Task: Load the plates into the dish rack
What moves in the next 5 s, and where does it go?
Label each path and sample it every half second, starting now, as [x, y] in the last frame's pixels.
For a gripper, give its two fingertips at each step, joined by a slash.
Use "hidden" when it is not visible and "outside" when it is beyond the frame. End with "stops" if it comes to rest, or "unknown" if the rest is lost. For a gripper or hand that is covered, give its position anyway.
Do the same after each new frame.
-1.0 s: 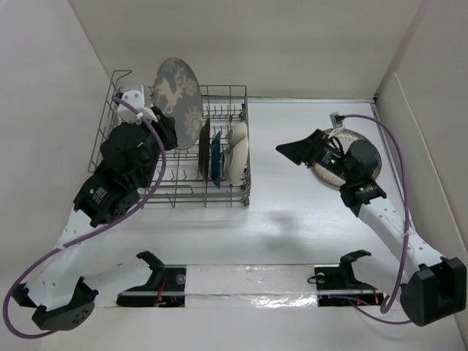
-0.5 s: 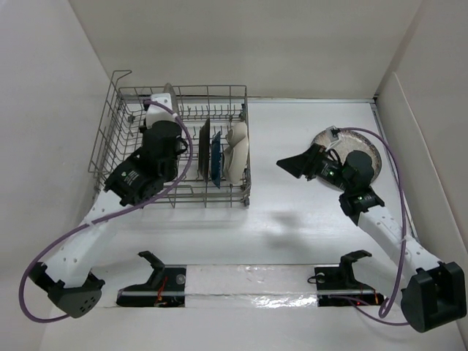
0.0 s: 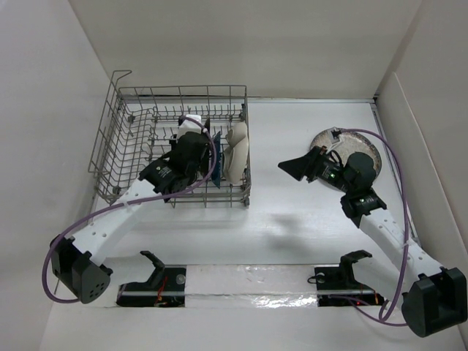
grey plate with deer pattern: [193, 151] [201, 157] [205, 159] stops
large speckled plate: [345, 159] [345, 159] [345, 159] [345, 159] [345, 159] [345, 159] [345, 159] [337, 153] [309, 156] stops
black plate: [205, 150] [215, 154] [219, 156] stops
robot's left gripper: [183, 154]/[185, 154] [185, 163]/[187, 163] [185, 164]/[190, 164] [173, 154]/[195, 152] [193, 143]/[193, 143] [198, 149]/[200, 150] [194, 150]/[198, 151] [189, 150]/[194, 151] [192, 150]/[198, 151] [196, 150]/[201, 151] [204, 151]/[209, 152]
robot's right gripper: [279, 163]/[286, 162] [279, 163]/[287, 161] [281, 162]/[289, 161] [287, 158]/[295, 160] [329, 151]/[330, 152] [368, 171]/[374, 187] [365, 177]/[368, 186] [353, 177]/[354, 179] [332, 175]/[338, 181] [332, 166]/[338, 174] [330, 174]/[331, 175]

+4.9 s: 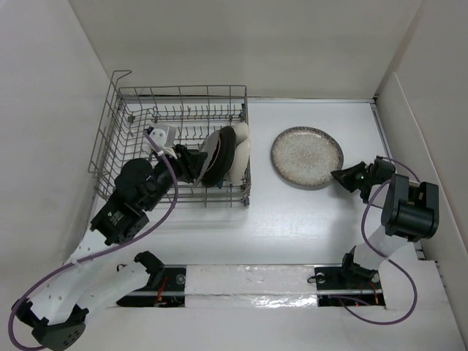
large speckled plate: [307, 156] [313, 140] [316, 124] [310, 119] [297, 117] [243, 102] [173, 106] [163, 134] [170, 146] stops
robot's left gripper: [201, 150]/[206, 151] [226, 146]/[241, 152] [258, 125]/[279, 129] [271, 111]/[291, 112] [275, 108]/[277, 108] [238, 101]/[239, 101] [142, 94]/[144, 94] [148, 131]/[150, 131] [153, 135]/[155, 134] [162, 141]/[164, 141] [144, 130]/[171, 126]
robot's right gripper: [333, 174]/[333, 174] [336, 162]/[336, 163] [343, 145]/[343, 145] [342, 138]/[342, 139] [328, 135]/[326, 138] [318, 132]/[317, 138] [308, 140]/[310, 144] [306, 143]/[309, 146] stops

